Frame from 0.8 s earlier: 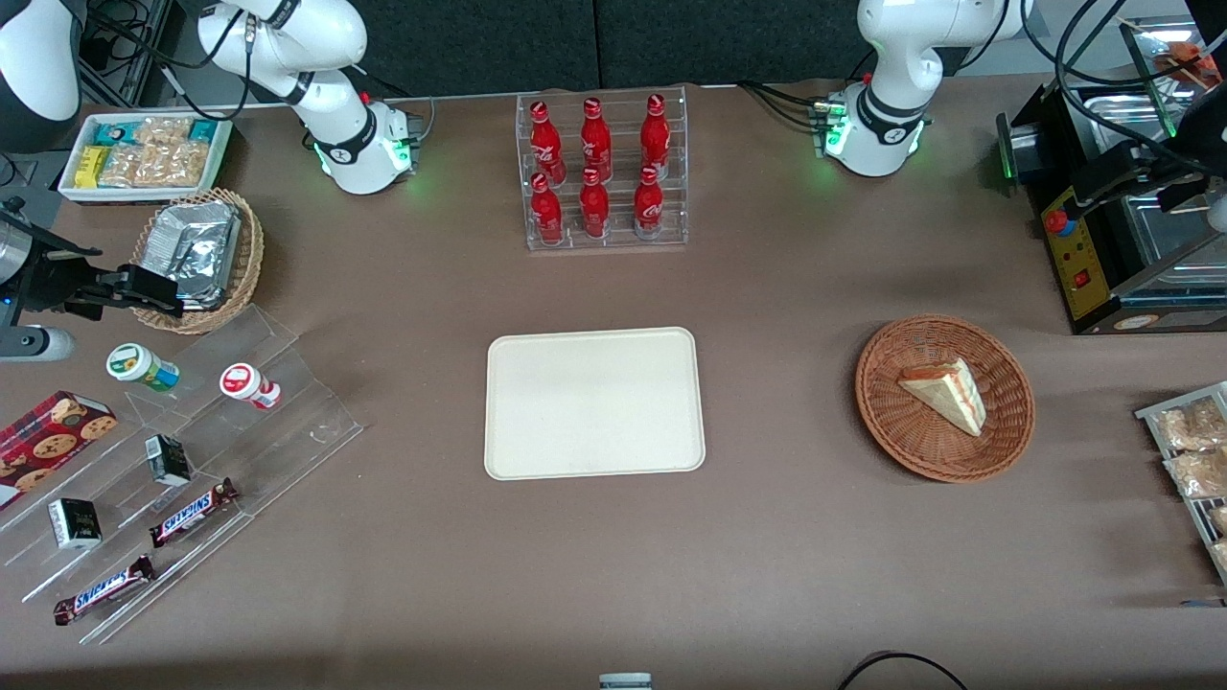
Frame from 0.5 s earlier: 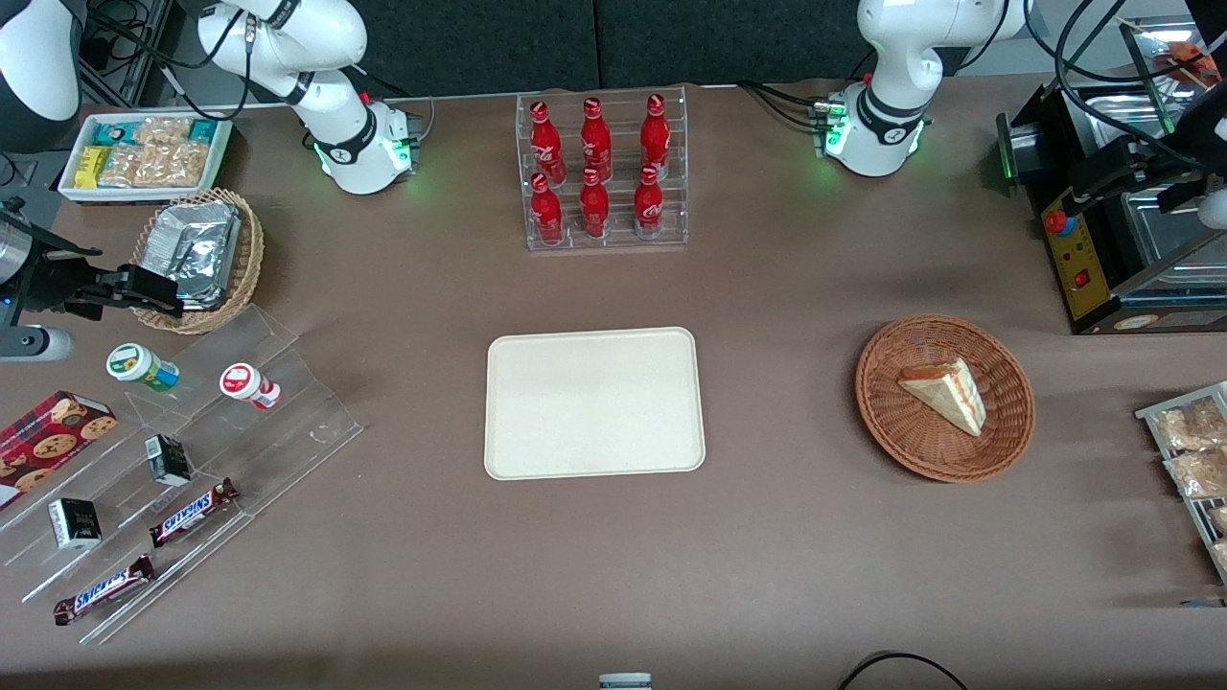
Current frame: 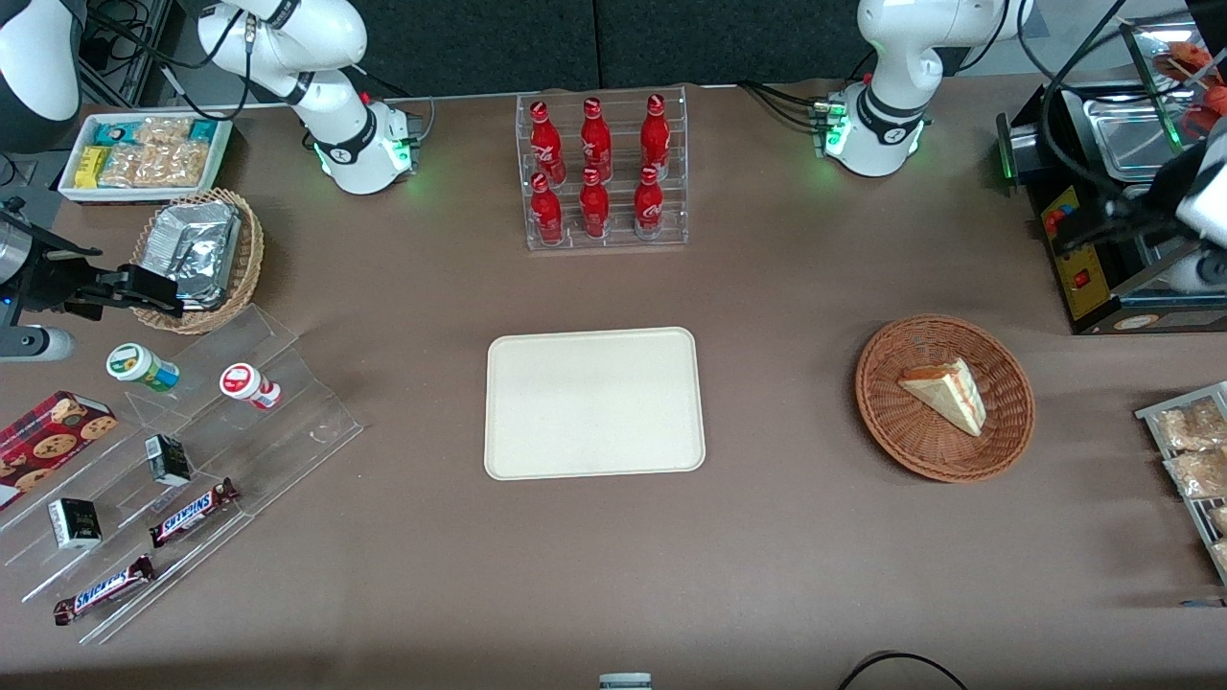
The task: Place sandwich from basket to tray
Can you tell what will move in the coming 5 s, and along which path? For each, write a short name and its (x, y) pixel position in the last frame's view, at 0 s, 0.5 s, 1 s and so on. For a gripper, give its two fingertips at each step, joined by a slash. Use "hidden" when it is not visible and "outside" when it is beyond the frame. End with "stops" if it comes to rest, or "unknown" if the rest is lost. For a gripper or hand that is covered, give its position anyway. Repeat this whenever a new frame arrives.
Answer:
triangular sandwich: (947, 393) (947, 393) (947, 393) (947, 393) (947, 393) (947, 393) (948, 395) (951, 400) (953, 368) (884, 351) (750, 356)
gripper: (1058, 249)/(1141, 240) (1036, 307)/(1107, 289) (1008, 345)/(1060, 308) (975, 370)/(1010, 329) (963, 384)/(989, 342) (944, 394)/(968, 354) (937, 397)/(956, 364) (945, 389)/(951, 380) (970, 353)/(977, 343) (895, 326)/(906, 317) (736, 324)/(749, 319)

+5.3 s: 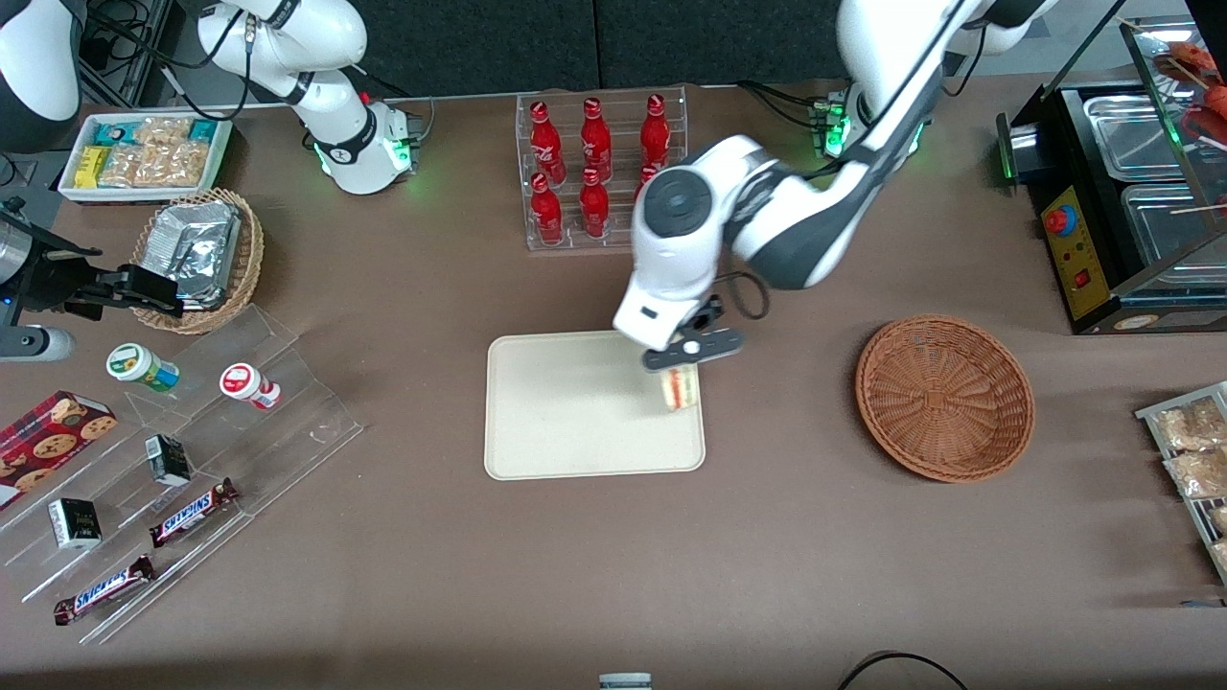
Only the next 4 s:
triangular sandwich: (675, 372) (640, 385) (629, 390) stops
gripper: (665, 341)/(678, 338) (630, 358)/(643, 355) (622, 368)/(634, 366) (608, 369)/(638, 364) (632, 378)/(687, 358) (765, 363)/(826, 330) (900, 321)/(972, 294) (1033, 247)/(1114, 235) (1042, 218)/(1124, 210)

